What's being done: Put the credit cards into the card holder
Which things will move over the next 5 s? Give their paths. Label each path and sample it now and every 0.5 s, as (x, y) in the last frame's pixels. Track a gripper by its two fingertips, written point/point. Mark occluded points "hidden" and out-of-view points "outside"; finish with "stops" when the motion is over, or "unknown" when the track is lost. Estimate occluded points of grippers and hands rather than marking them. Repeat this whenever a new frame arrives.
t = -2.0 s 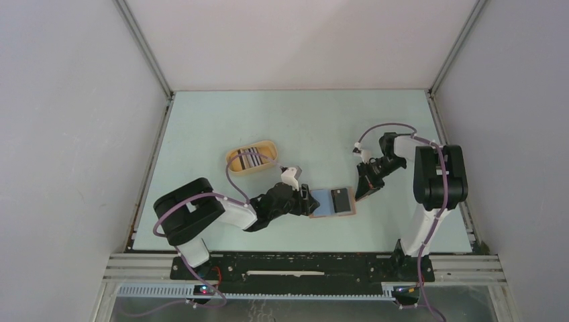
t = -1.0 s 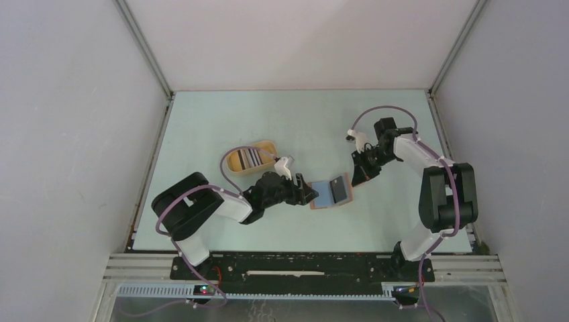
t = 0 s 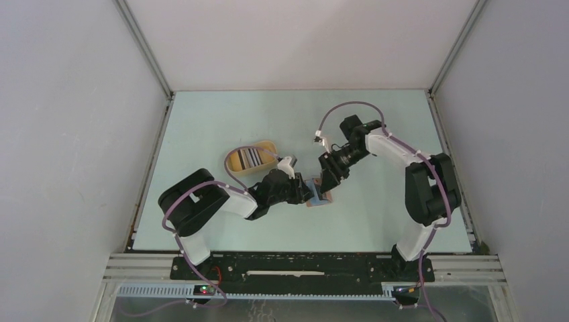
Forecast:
brown leather card holder: (318, 191) (324, 190) (329, 189) (329, 189) (327, 190) (332, 185) (335, 183) (333, 186) (332, 189) (331, 195) (332, 196)
robot's left gripper: (309, 193)/(314, 193) (309, 193)/(313, 193) (309, 194)/(313, 194) (309, 194)/(313, 194) (310, 195)/(313, 195) (306, 192)/(313, 192) (297, 178)/(308, 187) (300, 175)/(311, 193) (309, 190)/(313, 204) (320, 190)/(323, 206) (326, 192)/(331, 203)
robot's right gripper: (321, 192)/(325, 187) (334, 176)/(337, 173) (343, 180)/(353, 177) (338, 182)/(348, 181) (333, 184)/(336, 184) (337, 179)/(337, 179) (344, 178)/(344, 178) (343, 180)/(343, 180) (340, 181)/(340, 181) (332, 184)/(332, 184) (324, 190)/(324, 190)

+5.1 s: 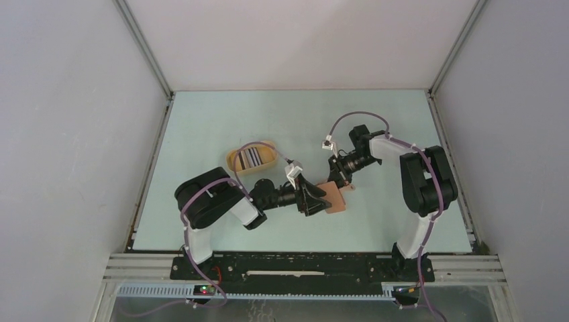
robot's left gripper: (326, 193)/(331, 203) (325, 192)/(330, 199) (326, 192)/(332, 197) (327, 193)/(331, 194) (329, 193)/(330, 194) (329, 193)/(330, 194) (329, 193)/(330, 194) (329, 193)/(330, 194) (328, 193)/(331, 194) (318, 188)/(324, 191) (316, 189)/(321, 190)
robot's right gripper: (324, 192)/(324, 192) (324, 193)/(328, 190) (336, 178)/(343, 174) (349, 173)/(354, 169) (354, 188)/(358, 187) (355, 187)/(357, 187) (353, 189)/(355, 189) (353, 191)/(354, 191) (353, 190)/(353, 190) (349, 188)/(349, 188) (343, 186)/(343, 186)

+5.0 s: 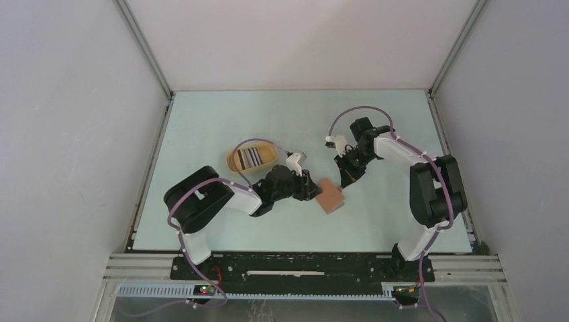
robot's right gripper: (343, 186)/(343, 186) (340, 185)/(340, 185) (336, 188)/(336, 188) (334, 192)/(334, 192) (333, 192)/(333, 192) (332, 193)/(332, 193) (332, 193)/(332, 193) (331, 193)/(331, 193) (331, 194)/(331, 194) stops

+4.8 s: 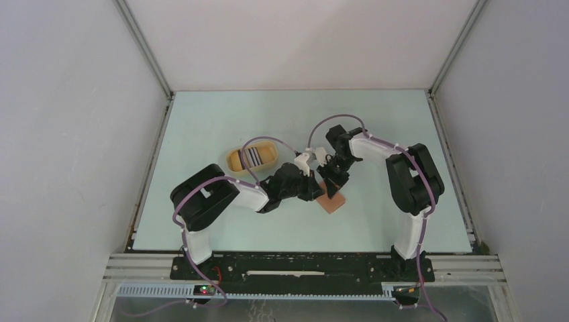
robot's right gripper: (330, 198)/(330, 198) (328, 199)/(329, 198) (332, 197)/(333, 196) (338, 185)/(341, 183) (340, 185)/(344, 182) (342, 184)/(344, 183) (342, 185)/(343, 184) (342, 182)/(343, 182) (343, 183)/(343, 183) (340, 183)/(340, 183) (332, 186)/(332, 186)

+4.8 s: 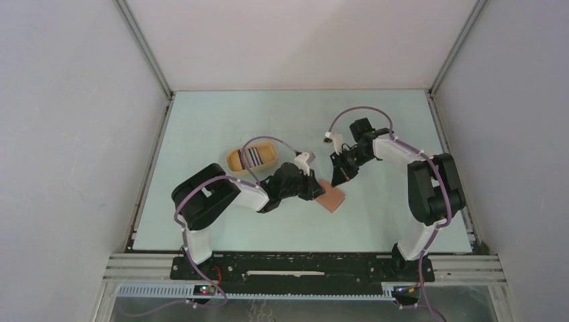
robot's left gripper: (324, 191)/(324, 191) (324, 191)/(324, 191) (324, 190)/(324, 190) (324, 190)/(324, 190) (323, 191)/(323, 191) (323, 191)/(323, 191) (323, 191)/(323, 191) (322, 191)/(322, 191) (308, 178)/(311, 180) (251, 152)/(272, 164) (230, 151)/(253, 163)
robot's right gripper: (333, 185)/(333, 185) (332, 188)/(332, 188) (330, 191)/(330, 191) (329, 192)/(329, 192) (329, 192)/(329, 192) (329, 193)/(329, 193) (328, 193)/(328, 193) (326, 197)/(328, 195) (335, 181)/(340, 171) (368, 154)/(387, 136) (374, 144)/(397, 130)

